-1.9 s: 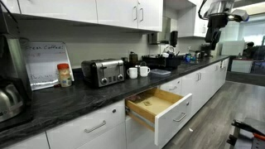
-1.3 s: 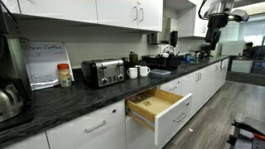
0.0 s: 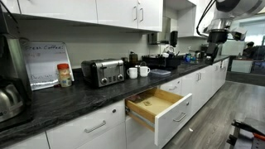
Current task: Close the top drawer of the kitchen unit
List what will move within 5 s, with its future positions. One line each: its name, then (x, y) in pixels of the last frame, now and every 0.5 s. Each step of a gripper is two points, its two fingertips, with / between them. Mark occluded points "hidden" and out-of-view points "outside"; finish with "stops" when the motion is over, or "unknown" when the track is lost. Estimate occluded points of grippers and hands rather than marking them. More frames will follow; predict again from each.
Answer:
white-fronted wooden drawer: (161, 111) (161, 111) (161, 111) (161, 111) (161, 111) (161, 111) (161, 111) (160, 110) (158, 110) (156, 109) (154, 108)
gripper: (210, 65)/(208, 64) (205, 76)/(205, 77) (195, 85)/(199, 88) (188, 93)/(194, 98) (186, 101)/(195, 107) (187, 107)/(198, 113) (185, 111)/(196, 118) (177, 109)/(188, 118) (173, 107)/(183, 115) (171, 105)/(180, 114) (166, 101)/(175, 110)

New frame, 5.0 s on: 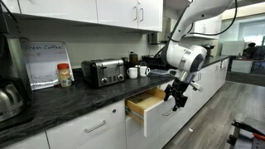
gripper: (166, 101)/(175, 110) (162, 96)/(169, 105) (170, 99)/(178, 108) (173, 92)/(178, 99) (182, 86)/(183, 93) (195, 85)/(193, 91) (206, 90)/(200, 94) (205, 99)/(198, 103) (194, 101)/(187, 106) (184, 98)/(176, 104) (185, 100)/(176, 105)

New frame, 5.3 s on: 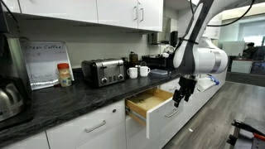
white-fronted wooden drawer: (155, 108) (155, 108) (155, 108) (155, 108) (155, 108) (154, 108) (152, 107) (150, 106) (148, 105) (145, 103) (143, 103)
gripper: (185, 100)/(177, 106) (185, 100)/(176, 106) (182, 99)/(173, 105) (181, 100)/(173, 105) (181, 105)/(173, 111) (177, 110)/(170, 116) (170, 108)/(165, 115) (167, 107)/(162, 113) (163, 103)/(157, 109) (159, 101)/(153, 107) (155, 100)/(149, 106)

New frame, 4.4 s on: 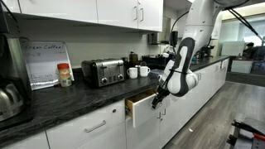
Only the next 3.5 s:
gripper: (159, 101)/(154, 108) (156, 100)/(150, 107) (152, 100)/(147, 106) (152, 100)/(146, 106) (151, 97)/(146, 103) (159, 92)/(153, 98) (169, 87)/(162, 93) (175, 82)/(167, 87)

